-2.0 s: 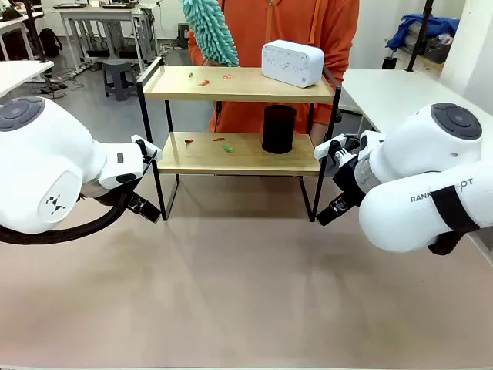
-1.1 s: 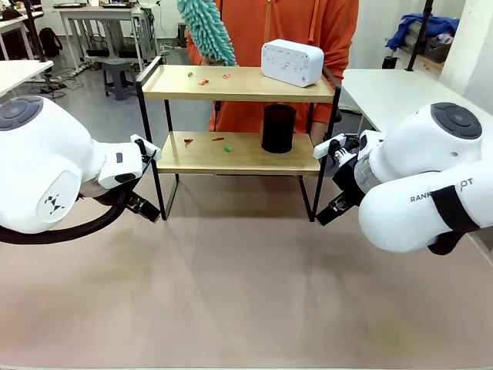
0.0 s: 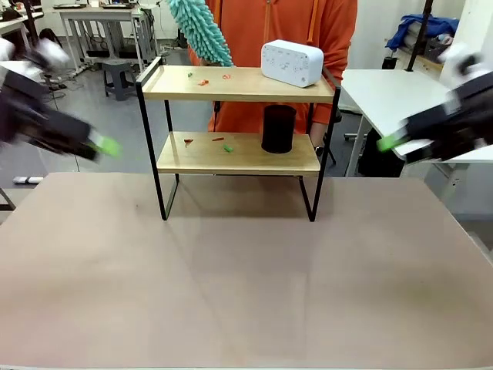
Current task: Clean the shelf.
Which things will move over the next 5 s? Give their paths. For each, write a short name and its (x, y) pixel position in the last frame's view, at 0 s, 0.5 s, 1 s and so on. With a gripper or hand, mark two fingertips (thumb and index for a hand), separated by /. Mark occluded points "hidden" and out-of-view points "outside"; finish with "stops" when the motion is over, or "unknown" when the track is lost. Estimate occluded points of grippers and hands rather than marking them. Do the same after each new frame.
teal microfiber duster: (193, 17) (185, 17) (116, 55) (98, 83) (96, 82) (95, 82) (93, 80) (95, 81) (97, 80) (66, 71) (35, 62)
left gripper: (120, 150)/(109, 154) outside outside outside (37, 63)/(42, 109) (59, 64)/(66, 112) (59, 57)/(72, 107) (67, 69)/(75, 105) (73, 84)/(75, 94) outside outside
hand on the left: (211, 60)/(219, 69) (205, 60)/(213, 69) (169, 53)/(166, 66) (138, 56)/(133, 71) (135, 56)/(130, 71) (134, 56)/(129, 71) (132, 55)/(128, 70) (132, 56)/(128, 71) (134, 56)/(129, 71) (151, 95)/(147, 109) (169, 135)/(164, 147)
hand on the right: (310, 148)/(313, 159) (310, 148)/(313, 159) (309, 148)/(312, 159) (308, 147)/(311, 158) (307, 147)/(310, 157) (307, 146)/(309, 157) (307, 146)/(309, 157) (307, 146)/(309, 157) (307, 146)/(309, 157) (300, 146)/(302, 157) (292, 146)/(295, 157)

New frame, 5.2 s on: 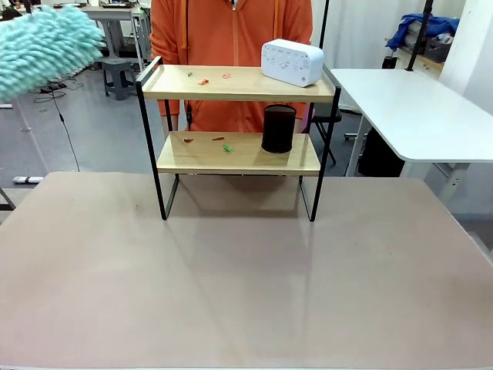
teal microfiber duster: (23, 59) (17, 97) (18, 140) (17, 133) (20, 136) (25, 142) (42, 130) (67, 104) (85, 70) (94, 55) (107, 57)
white power strip: (292, 63) (292, 63) (292, 63) (291, 63) (279, 44) (260, 14) (249, 2) (244, 3) (253, 2) hidden hidden
left gripper: outside outside outside outside outside outside outside outside (18, 79)/(15, 83) (34, 77)/(32, 81) (66, 73)/(64, 77)
hand on the left: (176, 150)/(171, 162) (175, 150)/(171, 162) (175, 150)/(171, 161) (181, 148)/(177, 160) (183, 148)/(179, 160) (183, 149)/(179, 161) (182, 150)/(178, 161) (180, 150)/(176, 161) (187, 149)/(183, 160) (203, 146)/(198, 158) (211, 144)/(207, 155)
hand on the right: (290, 146)/(292, 157) (288, 146)/(290, 157) outside (287, 42)/(273, 50) (275, 33)/(266, 46) (256, 10)/(245, 15) (249, 2)/(233, 3) (251, 2)/(227, 5) (261, 1)/(236, 3) (278, 0)/(257, 0) (289, 0)/(268, 0)

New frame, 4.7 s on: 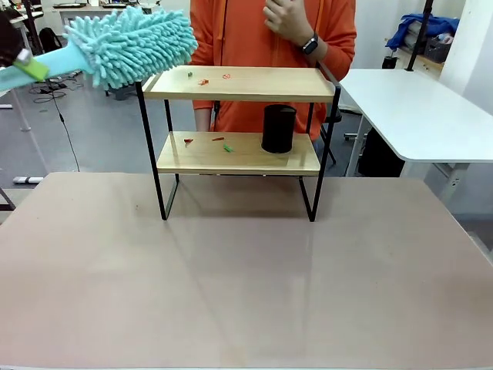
teal microfiber duster: (96, 55) (114, 59) (142, 66) (180, 81) (148, 74) (116, 66) (64, 89) (12, 111) (5, 116) stops
small green scrap: (190, 74) (190, 74) hidden hidden hidden (279, 287) stops
pink scrap: (203, 82) (203, 82) (203, 82) (238, 95) (227, 170) (216, 246) stops
pink scrap: (226, 76) (226, 76) (226, 76) (257, 83) (265, 166) (273, 249) stops
left gripper: (45, 76)/(42, 79) (81, 72)/(79, 75) (112, 82)/(109, 85) (139, 102)/(136, 103) outside outside outside outside outside outside outside
hand on the left: (210, 145)/(205, 156) (212, 143)/(208, 154) (214, 142)/(210, 153) (218, 140)/(214, 152) (219, 140)/(215, 151) (220, 139)/(216, 150) (221, 138)/(217, 150) (222, 138)/(218, 150) (224, 138)/(220, 150) (225, 138)/(221, 150) (232, 139)/(228, 150)
hand on the right: (285, 0)/(266, 0) (291, 0)/(269, 0) (296, 0)/(273, 0) (299, 0)/(278, 0) (298, 0)/(278, 0) (297, 0)/(277, 0) (293, 21)/(278, 29) (288, 43)/(278, 59) (287, 48)/(278, 66) outside outside

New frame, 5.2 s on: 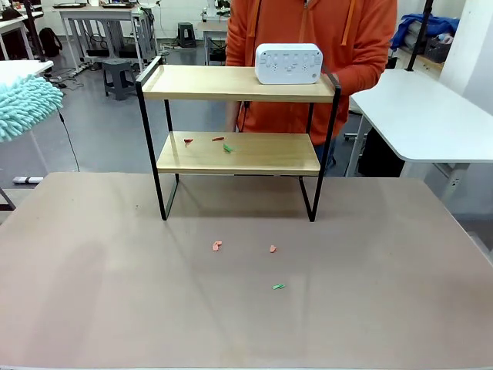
teal microfiber duster: (2, 116) (7, 120) (23, 155) (53, 194) (104, 172) (143, 152) (161, 144) (172, 148) (176, 156) (203, 178) (196, 209)
black pen holder: hidden (264, 9) (261, 11) (258, 12) (260, 11) (273, 11) (284, 8) (290, 6) (294, 6) stops
red scrap: (218, 139) (218, 139) (218, 139) (218, 139) hidden (218, 139) (218, 139) (218, 139) (218, 139) hidden (299, 230)
larger green scrap: (228, 148) (228, 148) (228, 148) (228, 148) (228, 148) (228, 148) (228, 148) (228, 148) (228, 148) (259, 160) (307, 228)
left gripper: outside outside outside outside (80, 190)/(74, 197) (112, 175)/(106, 182) (142, 169)/(135, 173) (159, 177)/(152, 179) (163, 189)/(155, 190) (179, 212)/(171, 216) (132, 233)/(127, 239)
hand on the left: (235, 139)/(230, 150) (217, 141)/(212, 153) (207, 144)/(203, 156) (204, 146)/(200, 158) outside (213, 143)/(210, 154) (222, 140)/(217, 152) (226, 139)/(221, 150) (228, 139)/(224, 150) stops
hand on the right: outside (274, 0)/(260, 0) (272, 0)/(259, 0) (269, 0)/(258, 1) (272, 0)/(259, 0) (286, 0)/(277, 1) (296, 0)/(285, 0) (303, 0)/(291, 0) (306, 0)/(294, 0) stops

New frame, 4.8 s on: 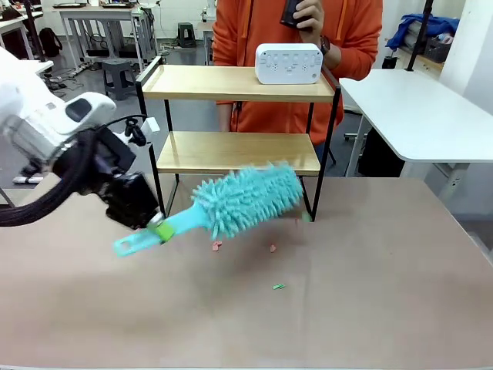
teal microfiber duster: (214, 210) (169, 208) (60, 69) (9, 69) (11, 104) (15, 123) (16, 119) (25, 111) (54, 144) (91, 182) (149, 225)
black pen holder: (296, 7) (294, 8) (291, 8) (287, 9) (286, 11) (282, 22) (275, 79) (274, 122) (275, 128) (277, 133) (277, 133)
red scrap: (297, 223) (302, 241) (303, 244) (303, 244) (303, 244) (303, 244) (303, 244) (303, 244) (303, 244) (303, 244) hidden
larger green scrap: (306, 217) (309, 246) (310, 252) (310, 252) (310, 252) (310, 252) (310, 252) (310, 252) (310, 252) (310, 252) hidden
left gripper: (170, 235)/(163, 241) (75, 230)/(72, 237) outside outside outside outside outside outside outside outside outside
right gripper: outside outside outside outside outside outside outside outside outside (422, 42)/(418, 89) (341, 103)/(344, 141)
hand on the left: (230, 139)/(226, 150) (230, 139)/(225, 150) (228, 139)/(224, 151) (226, 140)/(222, 151) (225, 140)/(220, 151) (224, 140)/(220, 151) (224, 140)/(219, 151) (223, 140)/(218, 151) outside outside (215, 144)/(210, 156)
hand on the right: (308, 0)/(298, 0) (306, 0)/(296, 0) (303, 0)/(293, 0) (300, 0)/(290, 0) (298, 0)/(289, 0) (294, 8)/(284, 11) outside (286, 105)/(279, 113) (287, 104)/(285, 110) (295, 115)/(296, 121) (318, 158)/(321, 172)

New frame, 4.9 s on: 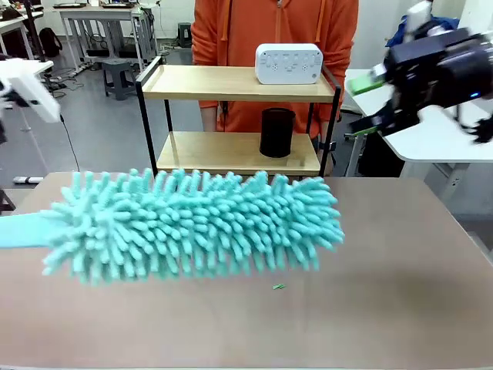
teal microfiber duster: (146, 227) (160, 217) (169, 204) (173, 205) (175, 207) (188, 200) (216, 178) (243, 156) (380, 61) (474, 7) (476, 48)
left gripper: outside (5, 225)/(8, 234) (14, 218)/(20, 227) (16, 220)/(22, 229) (20, 222)/(26, 230) (22, 224)/(28, 231) outside outside outside outside outside
right gripper: (350, 89)/(350, 129) (307, 161)/(317, 189) (317, 183)/(327, 204) (307, 192)/(317, 206) (303, 199)/(311, 208) (309, 194)/(316, 202) (329, 174)/(335, 182) (349, 153)/(354, 161) outside outside outside
hand on the left: (216, 143)/(212, 155) (207, 146)/(203, 158) (218, 145)/(213, 156) (233, 145)/(229, 156) (218, 146)/(213, 157) (208, 146)/(203, 158) outside outside (211, 143)/(206, 155) stops
hand on the right: (320, 160)/(324, 174) (310, 151)/(312, 165) (317, 156)/(320, 170) outside outside (316, 157)/(319, 170) outside outside (324, 164)/(327, 176) stops

